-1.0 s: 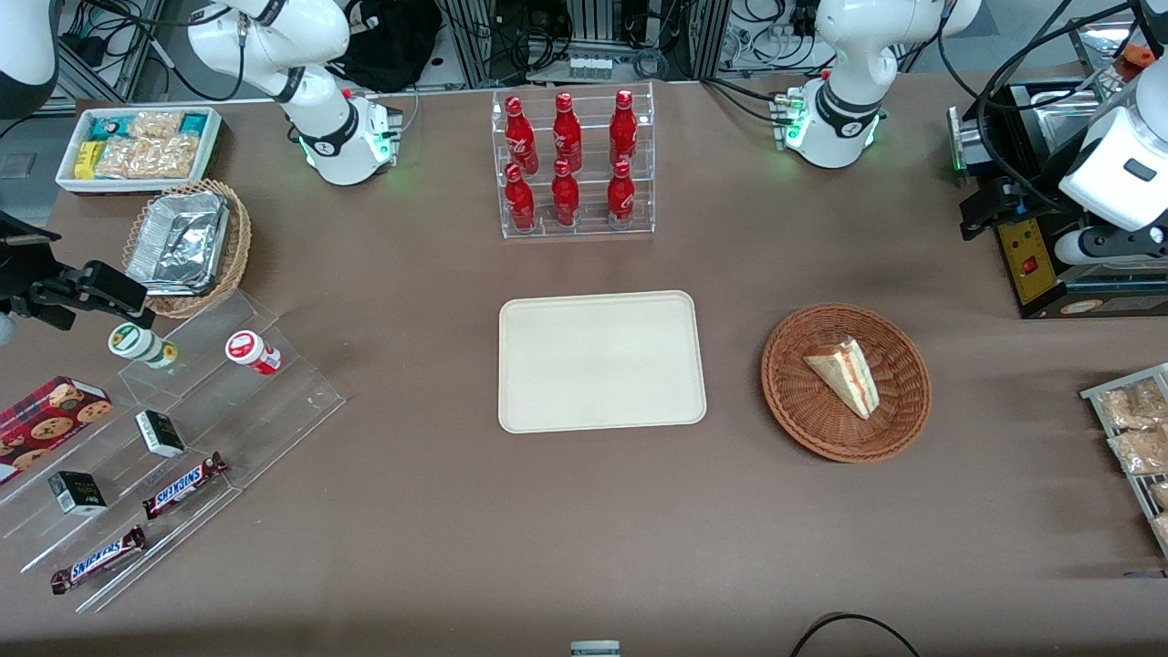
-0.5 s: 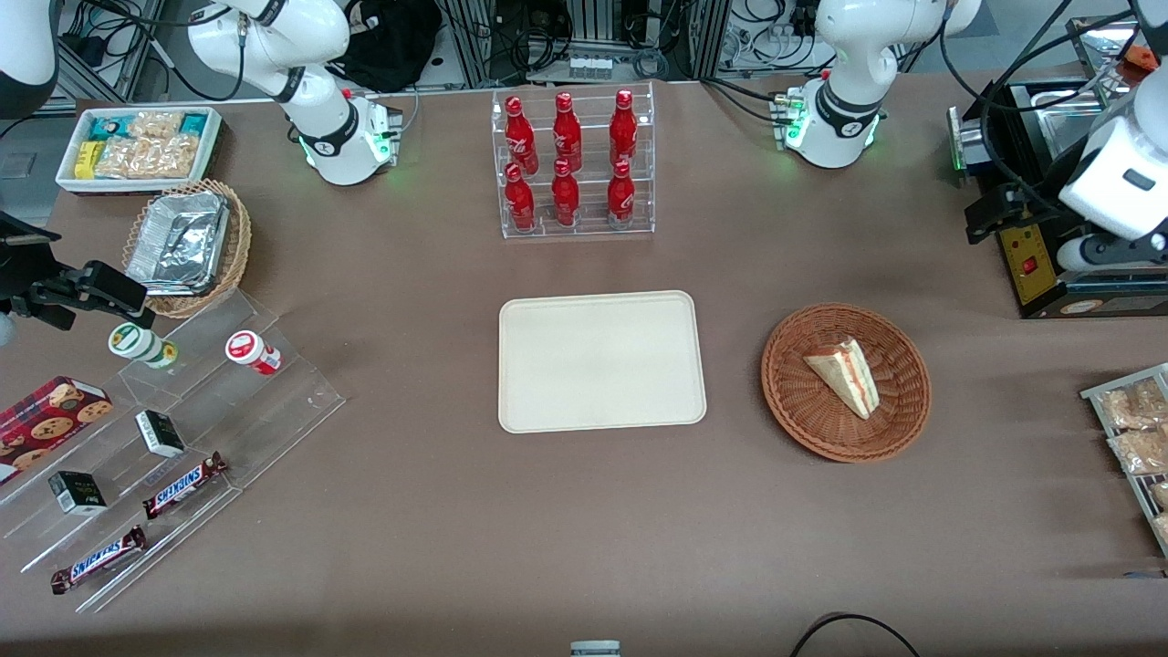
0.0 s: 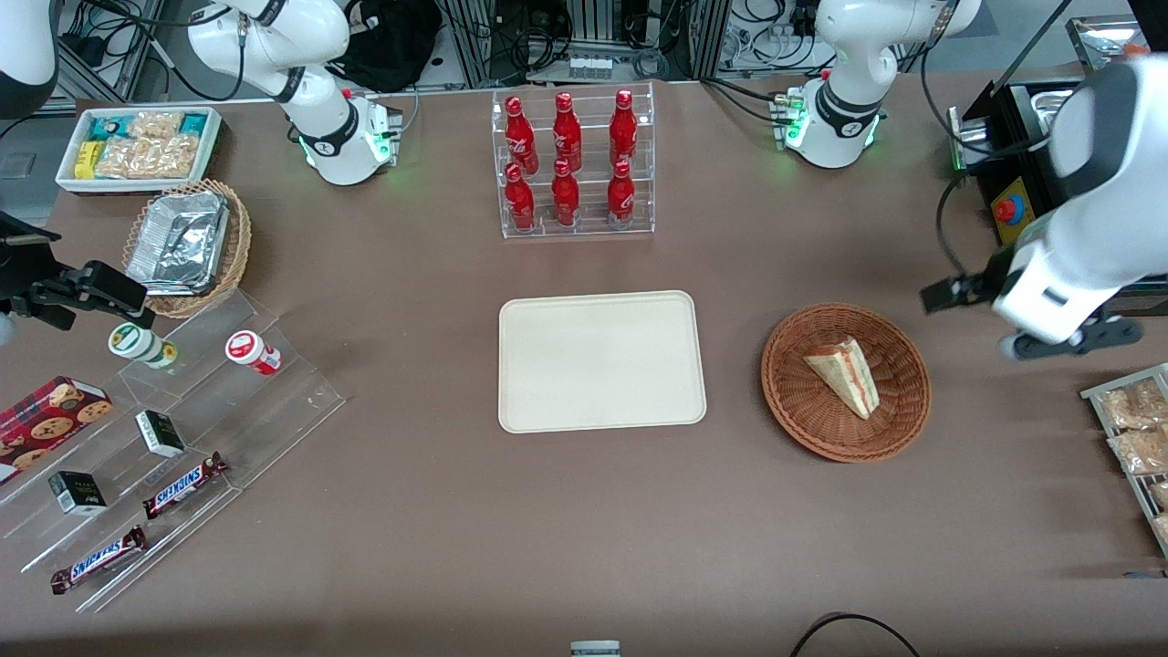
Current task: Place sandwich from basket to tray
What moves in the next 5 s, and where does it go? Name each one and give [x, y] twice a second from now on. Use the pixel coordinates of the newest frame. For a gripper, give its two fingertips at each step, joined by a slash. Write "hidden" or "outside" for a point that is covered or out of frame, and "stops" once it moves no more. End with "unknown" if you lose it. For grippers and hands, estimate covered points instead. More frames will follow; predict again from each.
triangular sandwich: [843, 376] [843, 376] [843, 376] [843, 376] [843, 376] [843, 377] [834, 363] [749, 347] [682, 348] [615, 348] [604, 352]
gripper: [928, 309]/[994, 297] [877, 363]/[923, 335] [843, 362]/[884, 332] [829, 360]/[867, 331] [821, 368]/[857, 341] [828, 365]/[844, 354] [826, 340]/[834, 336] [734, 311]/[743, 308] [642, 308]/[650, 306] [597, 321]/[604, 320] [601, 326]/[608, 325]

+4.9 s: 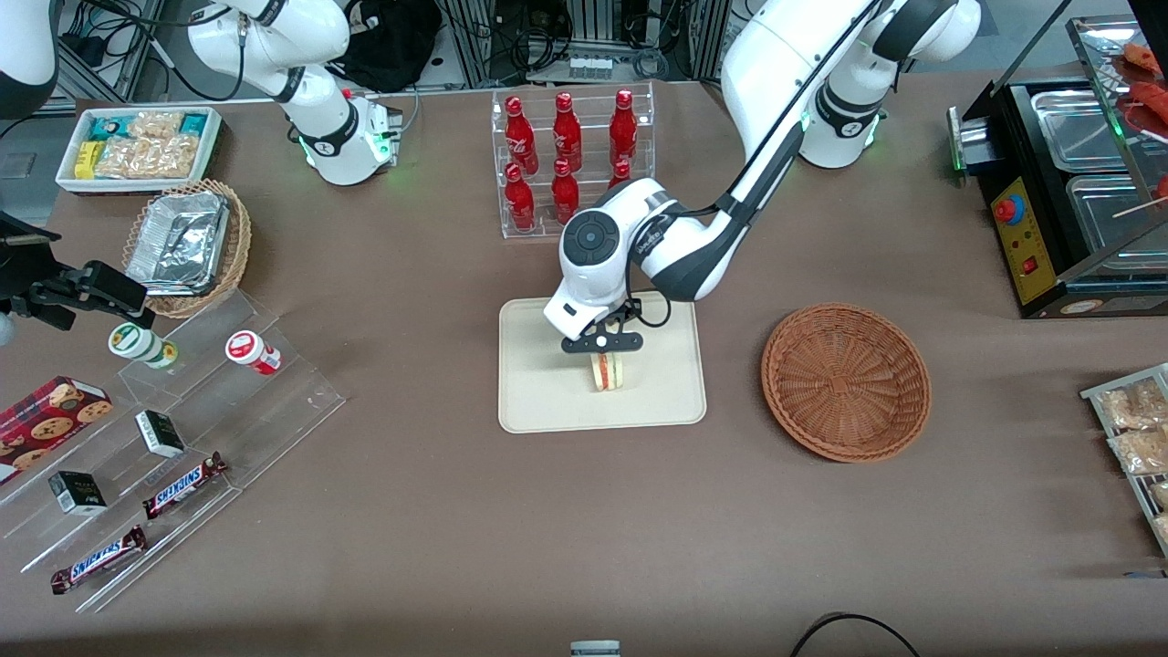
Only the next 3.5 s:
gripper: [600, 326]/[607, 326] [598, 327]/[608, 327] [577, 333]/[619, 328] [611, 355]/[664, 336] [750, 336]/[804, 301] [895, 282]/[962, 254] [993, 221]/[1071, 216] [969, 225]/[1049, 226]

